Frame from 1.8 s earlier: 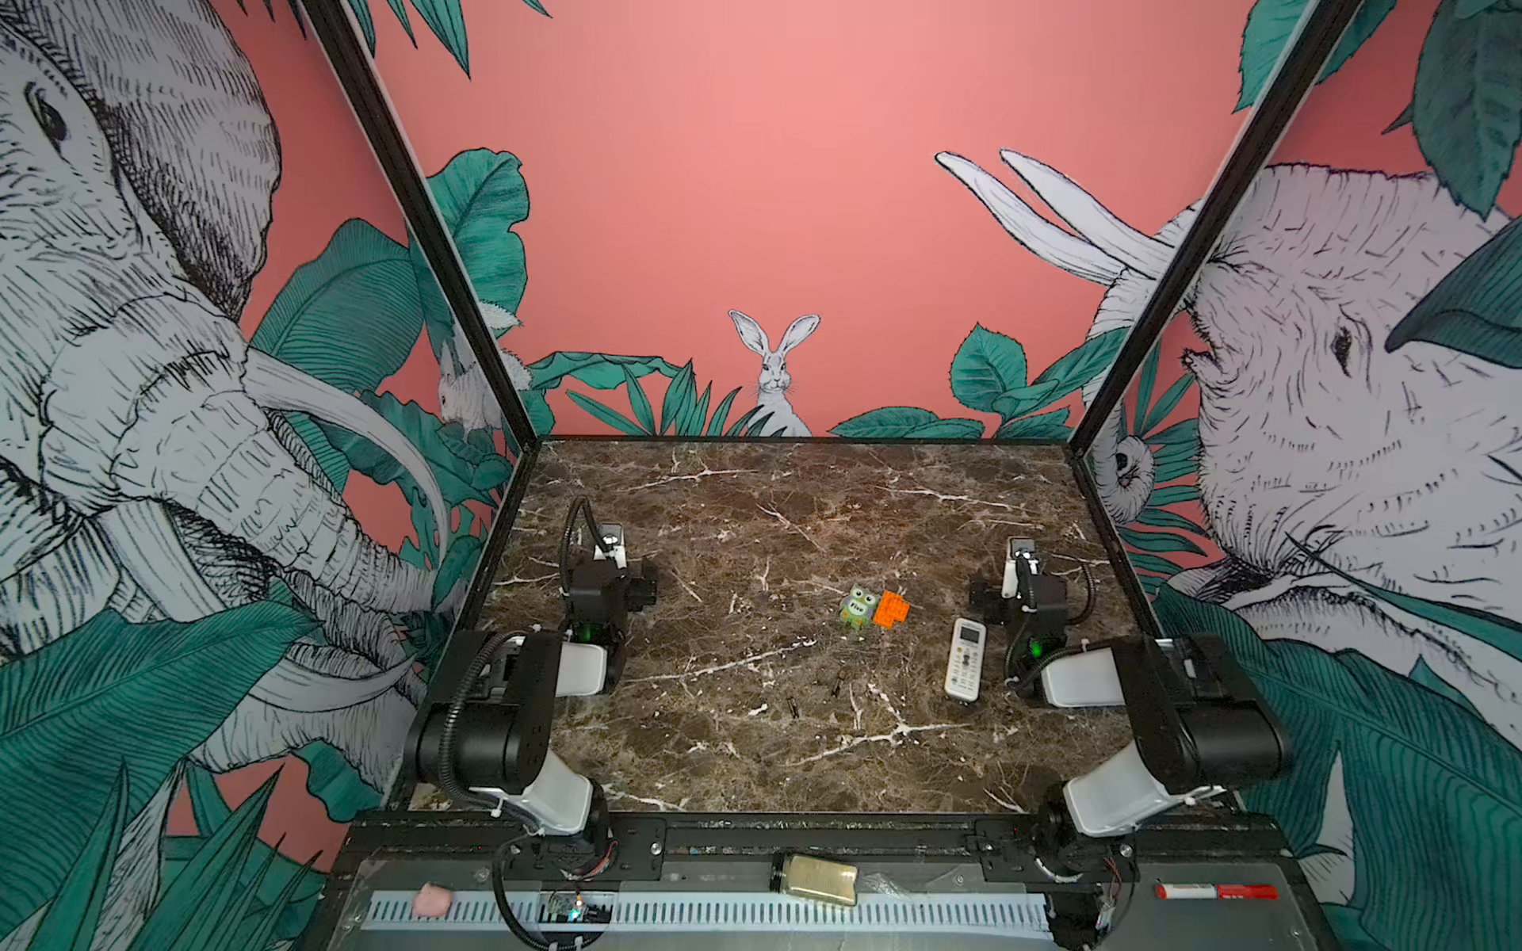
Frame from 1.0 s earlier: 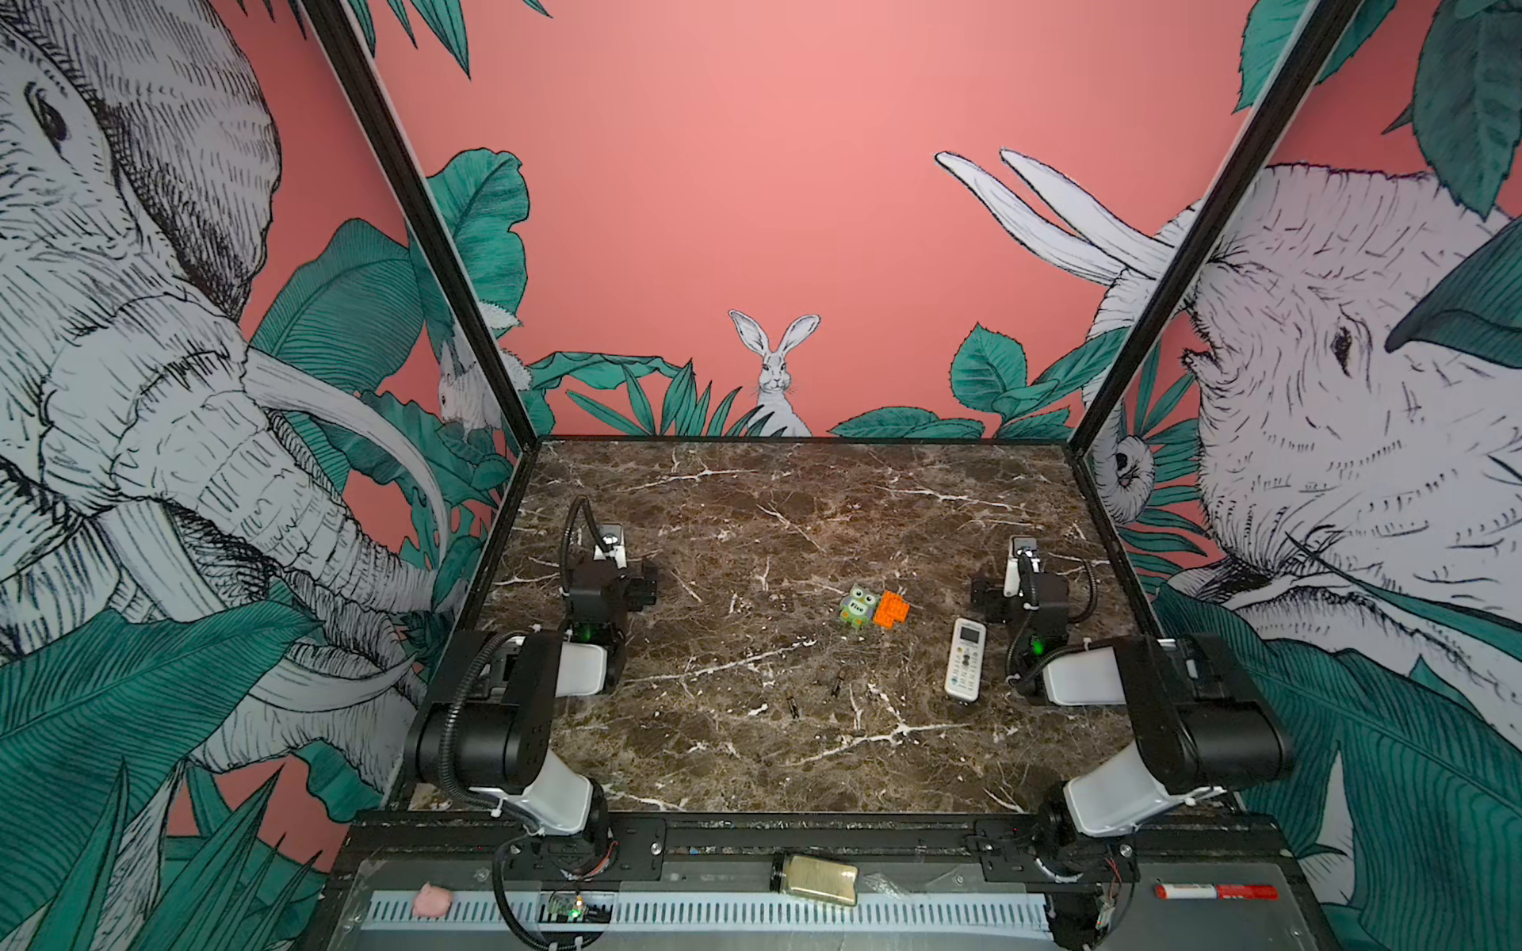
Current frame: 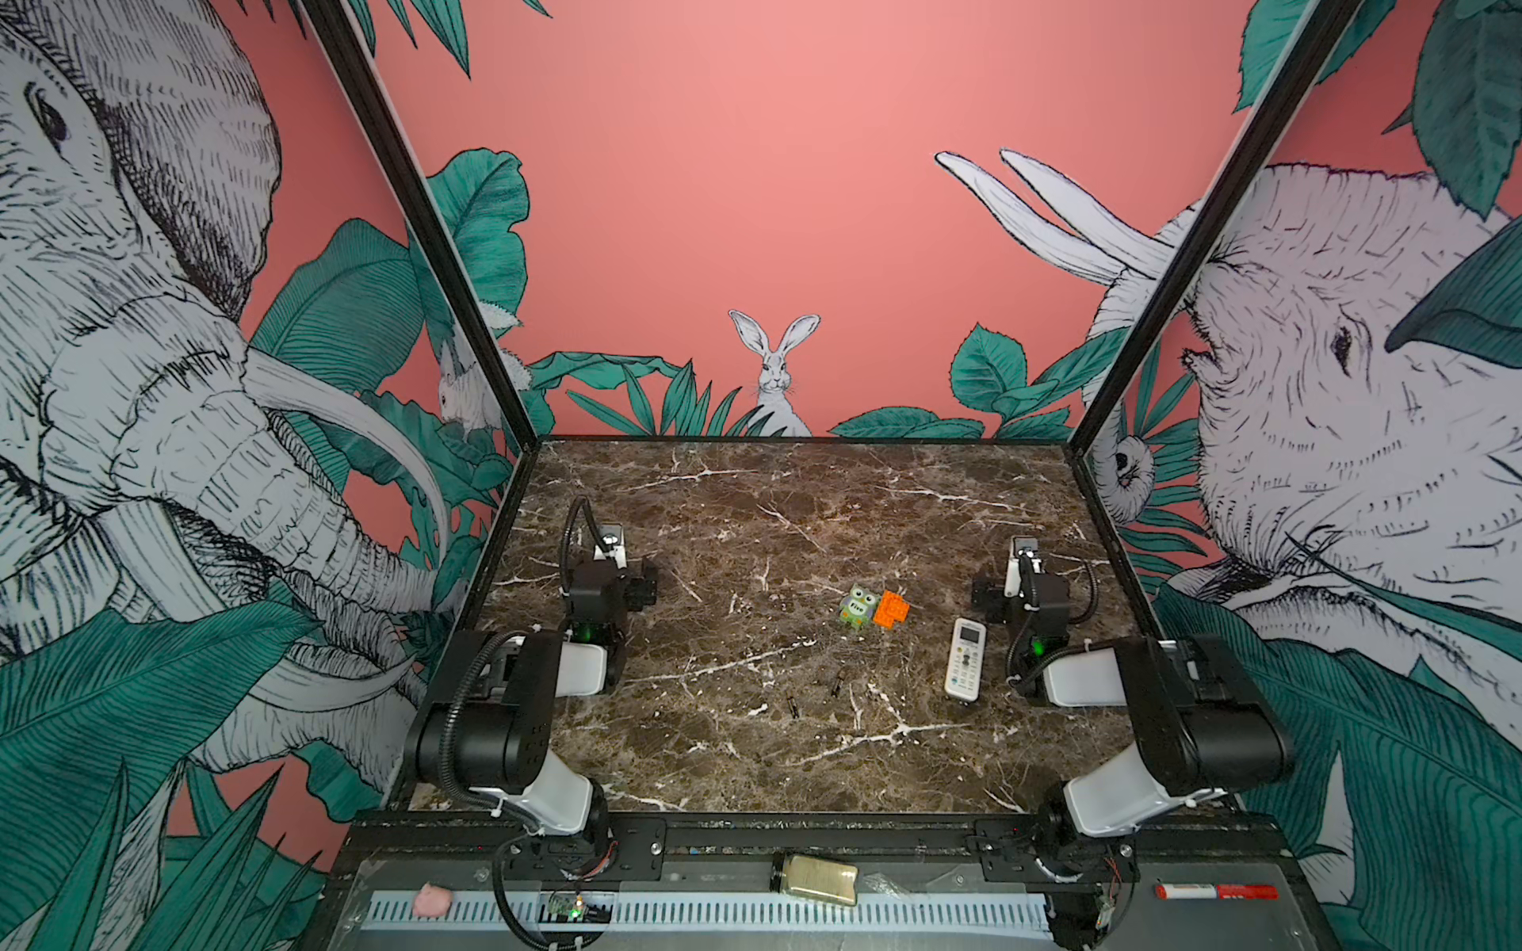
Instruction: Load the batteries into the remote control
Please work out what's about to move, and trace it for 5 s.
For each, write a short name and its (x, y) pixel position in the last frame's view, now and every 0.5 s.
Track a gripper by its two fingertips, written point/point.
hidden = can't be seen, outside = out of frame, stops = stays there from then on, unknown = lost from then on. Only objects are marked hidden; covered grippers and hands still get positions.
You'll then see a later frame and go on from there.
left gripper: (654, 582)/(633, 582) (650, 578)/(628, 578) (684, 584)/(666, 589) (728, 594)/(713, 605) (788, 615)/(772, 633) (819, 625)/(800, 645) (838, 632)/(817, 655) stops
right gripper: (975, 599)/(996, 599) (981, 580)/(1003, 580) (951, 600)/(971, 593) (921, 625)/(939, 610) (915, 644)/(932, 625) (928, 659)/(956, 646) (936, 668)/(975, 662) (937, 668)/(980, 667) (939, 670)/(980, 670) stops

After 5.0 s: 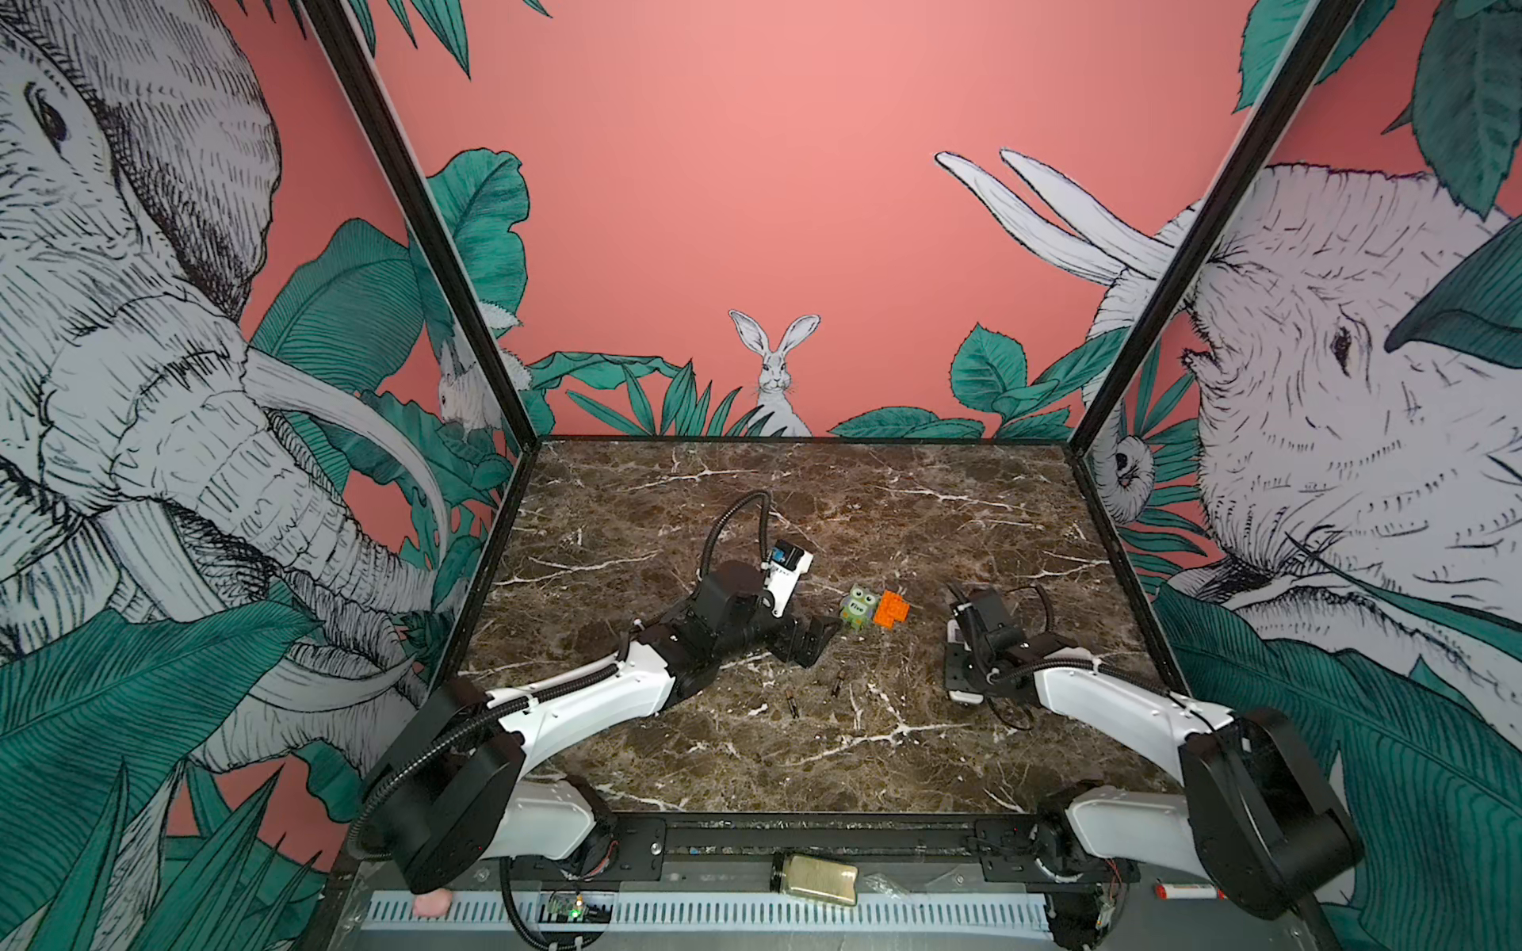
white remote control: (963, 661) (957, 656) (952, 652) (936, 642) (907, 621) (873, 601) (856, 599) (851, 605) (846, 610) (837, 605) (822, 599)
left gripper: (835, 632)/(813, 659) (832, 627)/(812, 655) (830, 621)/(811, 652) (837, 611)/(816, 644) (850, 606)/(831, 634) (859, 601)/(848, 625) (861, 599)/(855, 620) (865, 598)/(856, 615) (869, 597)/(858, 610) (857, 587)/(853, 600) (836, 571)/(838, 584)
right gripper: (947, 678)/(980, 678) (943, 676)/(975, 675) (940, 675)/(971, 673) (925, 666)/(955, 662) (894, 643)/(925, 637) (862, 625)/(890, 615) (849, 626)/(872, 614) (844, 632)/(865, 619) (838, 638)/(858, 624) (837, 634)/(853, 622) (827, 636)/(844, 623)

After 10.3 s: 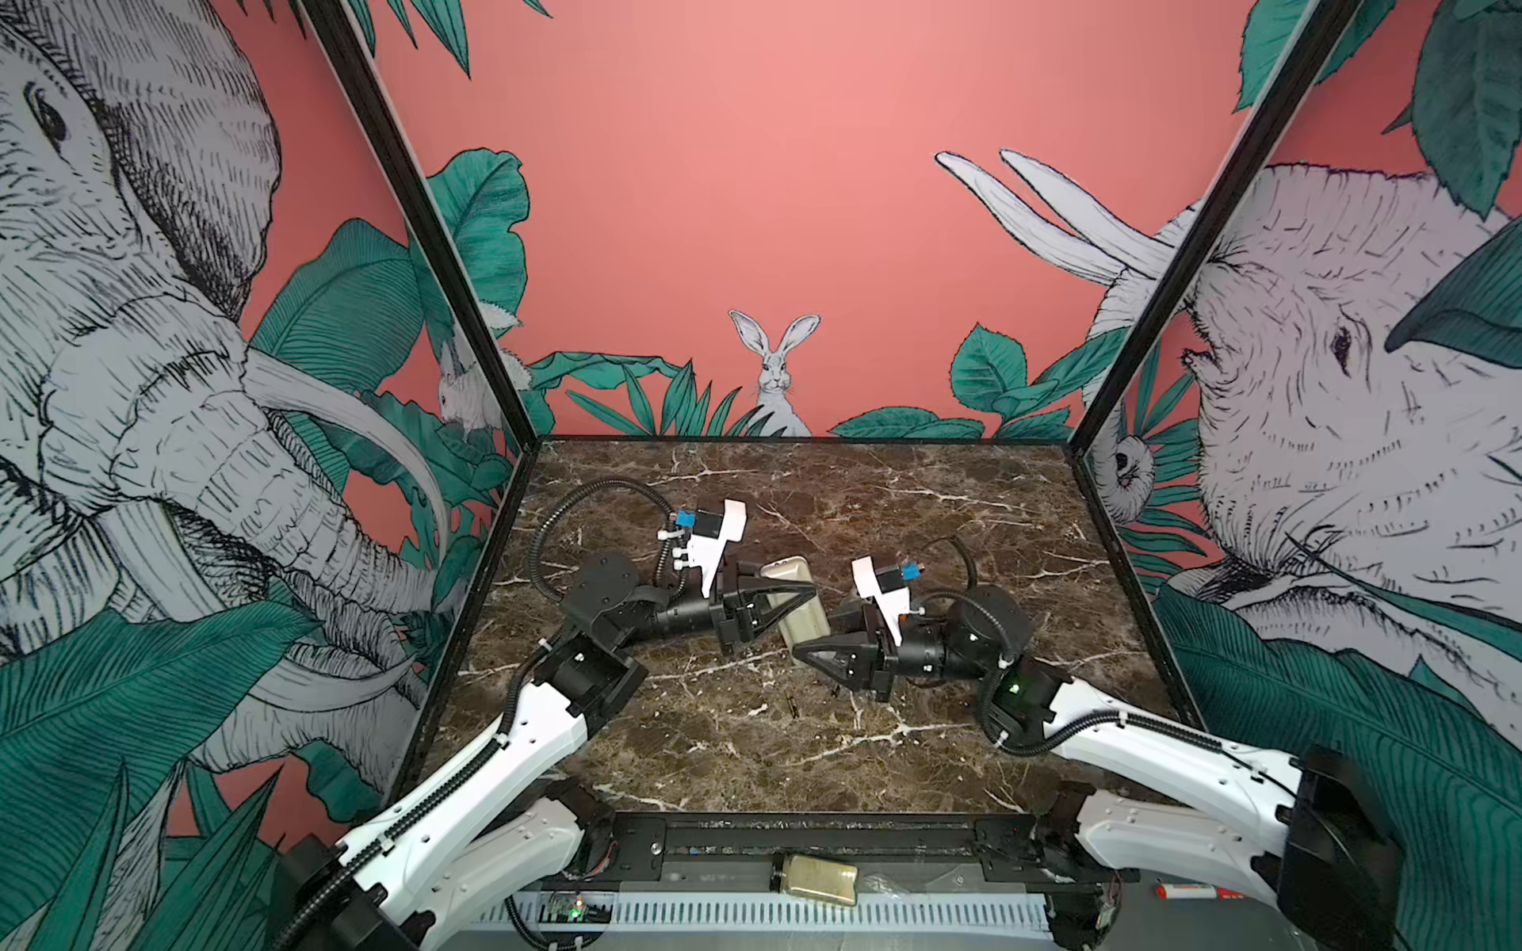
white remote control: (797, 609) (797, 612) (795, 624) (792, 650) (793, 668) stops
left gripper: (804, 578)/(818, 590) (804, 578)/(817, 587) (802, 588)/(813, 594) (800, 613)/(809, 618) (804, 631)/(814, 636) stops
right gripper: (792, 649)/(825, 621) (817, 656)/(846, 644) (834, 680)/(859, 673) (834, 719)/(858, 702) (821, 726)/(846, 707) (815, 729)/(841, 708) (813, 728)/(840, 706) stops

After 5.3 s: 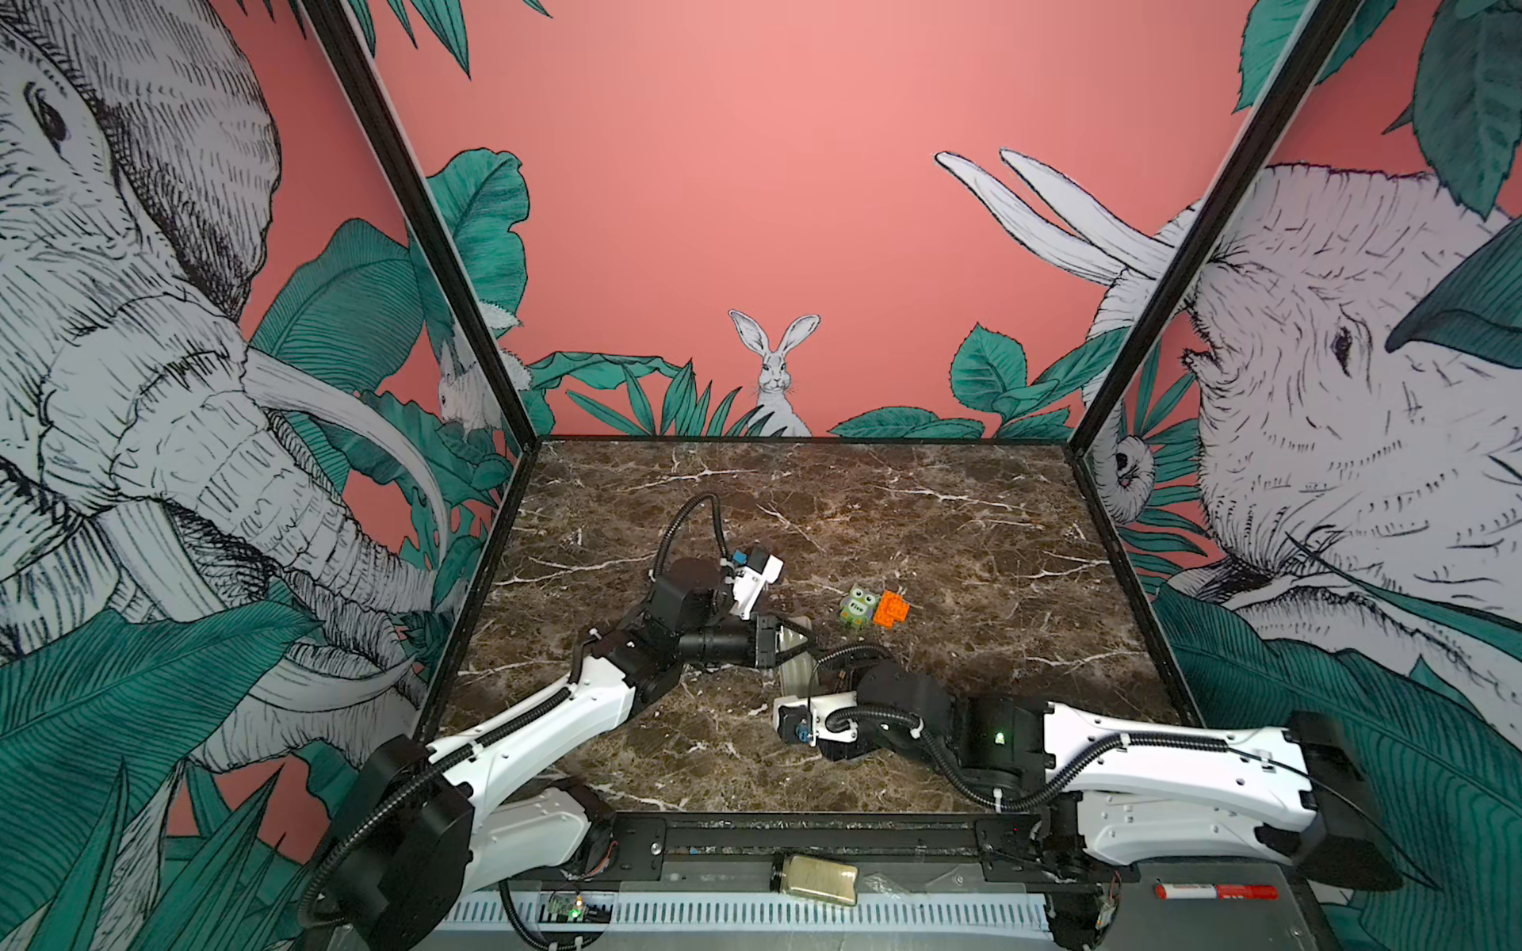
right gripper: (801, 723)/(830, 701) (802, 716)/(830, 695) (808, 722)/(836, 699) (811, 725)/(840, 701) (808, 725)/(839, 698) (804, 721)/(837, 688) (804, 717)/(835, 681) (804, 713)/(832, 674) (804, 711)/(829, 669) stops

